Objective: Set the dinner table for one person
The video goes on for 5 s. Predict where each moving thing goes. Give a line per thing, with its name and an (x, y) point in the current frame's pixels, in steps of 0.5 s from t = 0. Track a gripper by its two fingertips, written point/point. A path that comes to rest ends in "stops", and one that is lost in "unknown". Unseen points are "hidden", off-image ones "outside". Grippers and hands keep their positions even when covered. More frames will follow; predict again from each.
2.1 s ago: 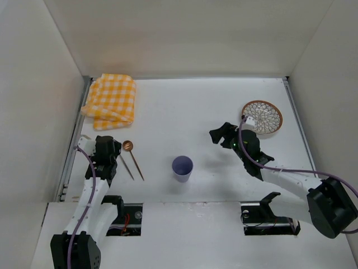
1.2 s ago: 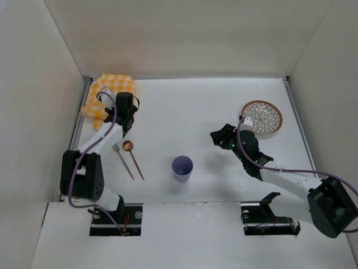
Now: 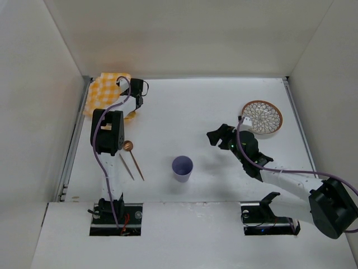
yellow checkered cloth: (111, 100) (141, 101) (157, 102) (157, 102) (157, 102) (158, 102) (159, 102) (174, 103) (186, 106) (187, 108) (190, 104)
robot's left gripper: (132, 108)/(134, 107) (170, 110)/(172, 110) (179, 108)/(185, 106) (146, 117)/(154, 109) (139, 119)/(146, 110) (139, 117)/(145, 108) (139, 114)/(141, 110) (161, 113)/(162, 112) (174, 108)/(176, 106) (179, 104)/(181, 102) (181, 96)/(182, 95)
robot's right gripper: (208, 133)/(219, 135) (208, 132)/(219, 134) (208, 132)/(219, 134) (208, 132)/(219, 134) (207, 133)/(219, 135) (205, 135)/(217, 136) (204, 135)/(217, 137) (205, 134)/(218, 137) (203, 138)/(215, 142) (194, 133)/(202, 138) (197, 131)/(197, 132)

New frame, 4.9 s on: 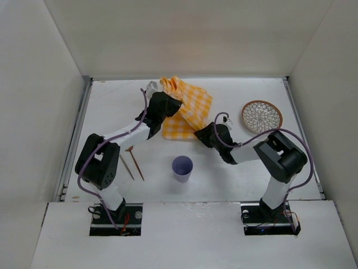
yellow checkered cloth: (186, 109) (205, 87) (201, 100) (194, 118) (189, 130) (187, 128) stops
robot's left gripper: (180, 103)/(181, 101) (182, 69)/(183, 68) (153, 134)/(154, 132) (148, 133)/(150, 130) (141, 136)/(147, 131) (152, 144)/(158, 139) (150, 137)/(155, 132) (149, 141)/(154, 136) (143, 145)/(149, 139) (141, 148)/(148, 143) (145, 149)/(147, 148)
robot's right gripper: (196, 133)/(199, 135) (227, 77)/(227, 77) (198, 131)/(201, 130) (207, 137)/(220, 137) (231, 136)/(242, 144) (229, 137)/(232, 140) (228, 125)/(229, 126) (229, 128)/(230, 128) (227, 131)/(234, 136) (227, 141)/(229, 143) (229, 149)/(229, 149)

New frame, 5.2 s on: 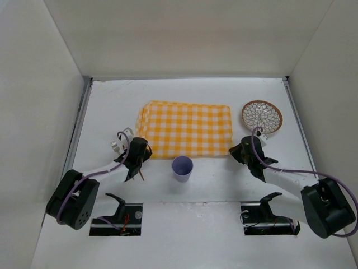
floral patterned plate: (262, 117) (262, 117) (262, 117) (261, 116) (256, 113) (229, 103) (184, 123) (183, 128) (182, 131) stops
robot's left gripper: (146, 151)/(148, 149) (141, 148)/(146, 144) (146, 140)/(153, 137) (149, 143)/(156, 139) (148, 142)/(155, 138) (146, 141)/(153, 137) stops
robot's right gripper: (230, 150)/(230, 150) (233, 138)/(241, 146) (263, 128)/(269, 138) (268, 129)/(270, 135) (269, 129)/(269, 129) (242, 115)/(242, 115) (199, 127)/(199, 128) (198, 132)/(198, 132) (194, 132)/(198, 136) (202, 134)/(211, 138) (191, 152)/(196, 150)

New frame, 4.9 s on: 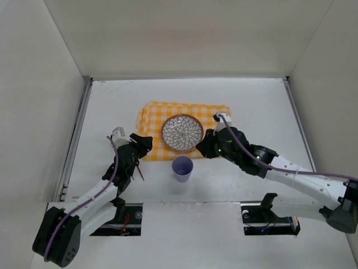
purple cup: (182, 168) (183, 167) (192, 149) (218, 105) (221, 103) (223, 104) stops
copper spoon: (133, 159) (133, 159) (133, 159) (133, 159) (133, 159) (133, 159) (133, 159) (133, 159) (133, 159) (133, 159) (143, 150)
robot's left gripper: (144, 141)/(150, 137) (144, 141)/(150, 137) (144, 142)/(151, 137) (145, 144)/(152, 140) (146, 145)/(154, 141) (145, 145)/(153, 140) (142, 146)/(150, 141) (135, 145)/(138, 143) (130, 160)/(136, 157) (132, 162)/(136, 160) (131, 161)/(133, 160)
robot's right gripper: (197, 146)/(198, 145) (190, 162)/(194, 160) (201, 138)/(201, 138) (231, 105)/(231, 105) (232, 100)/(232, 100) (234, 101)/(234, 102) (230, 100)/(239, 103) (238, 106)/(239, 107) (221, 132)/(224, 132) (210, 136)/(214, 136) (212, 135)/(219, 135)

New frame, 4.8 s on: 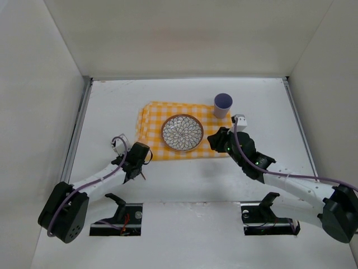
copper spoon: (134, 159) (155, 139) (192, 125) (207, 127) (210, 131) stops
silver fork: (123, 160) (123, 160) (123, 160) (123, 160) (123, 160) (123, 160) (123, 160) (123, 160) (123, 159) (136, 147) (154, 130)
robot's left gripper: (133, 161)/(135, 160) (136, 148)/(139, 147) (192, 126)/(195, 126) (208, 126)/(210, 126) (209, 132)/(211, 132) (206, 134)/(211, 133) (145, 139)/(151, 135) (118, 162)/(123, 158) (123, 160)/(125, 159) (131, 146)/(133, 145) (152, 129)/(155, 129)
robot's right gripper: (208, 137)/(213, 137) (217, 132)/(224, 133) (239, 128)/(245, 131) (236, 129)/(242, 132) (237, 128)/(243, 132) (236, 129)/(242, 133) (235, 132)/(237, 132) (231, 132)/(235, 134) (229, 133)/(233, 135) stops

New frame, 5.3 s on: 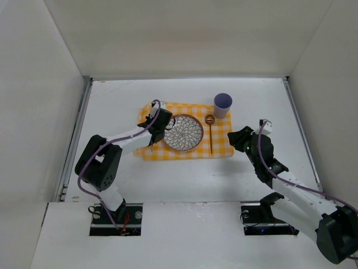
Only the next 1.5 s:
robot's left gripper: (152, 130)/(154, 130) (151, 129)/(155, 130) (131, 132)/(139, 129) (111, 155)/(119, 148)
robot's right gripper: (228, 133)/(233, 135) (228, 134)/(232, 136) (230, 134)/(232, 135) (231, 129)/(240, 134)

